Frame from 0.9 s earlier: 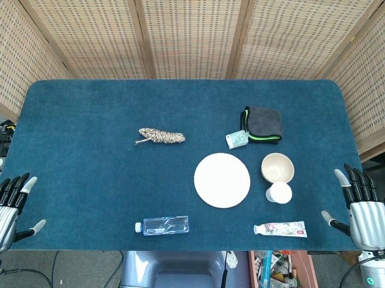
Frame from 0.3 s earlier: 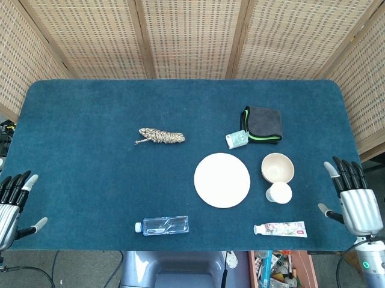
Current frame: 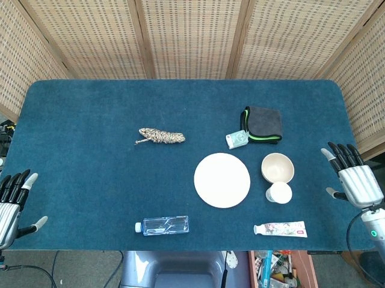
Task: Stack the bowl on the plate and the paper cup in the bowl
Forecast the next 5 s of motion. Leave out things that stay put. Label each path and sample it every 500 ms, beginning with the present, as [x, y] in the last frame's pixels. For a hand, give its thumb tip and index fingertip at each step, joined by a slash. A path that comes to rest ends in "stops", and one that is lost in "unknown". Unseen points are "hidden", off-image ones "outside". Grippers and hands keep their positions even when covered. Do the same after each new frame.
beige bowl: [277, 168] [277, 168] [276, 166] [270, 163] [266, 148] [239, 158] [222, 171] [220, 176] [226, 179] stops
right robot hand: [327, 189]/[322, 149] [303, 189]/[289, 160] [282, 182]/[276, 169] [280, 174]/[276, 164] [279, 161]/[276, 152] [250, 170]/[246, 161] [231, 181]/[227, 173] [231, 187]/[225, 177] [250, 196]/[239, 180] [283, 202]/[269, 181] [288, 208]/[278, 187]

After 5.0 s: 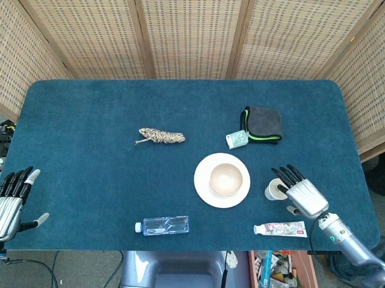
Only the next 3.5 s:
white paper cup: [277, 190] [274, 186] [263, 180] [242, 177] [231, 178] [228, 180] stops
right robot hand: [288, 208]/[278, 187] [279, 197]/[274, 185] [269, 191]/[266, 179] [248, 187]/[242, 176] [236, 187]/[229, 176] [235, 191]/[226, 179] [243, 196]/[229, 175] [262, 200]/[244, 167]

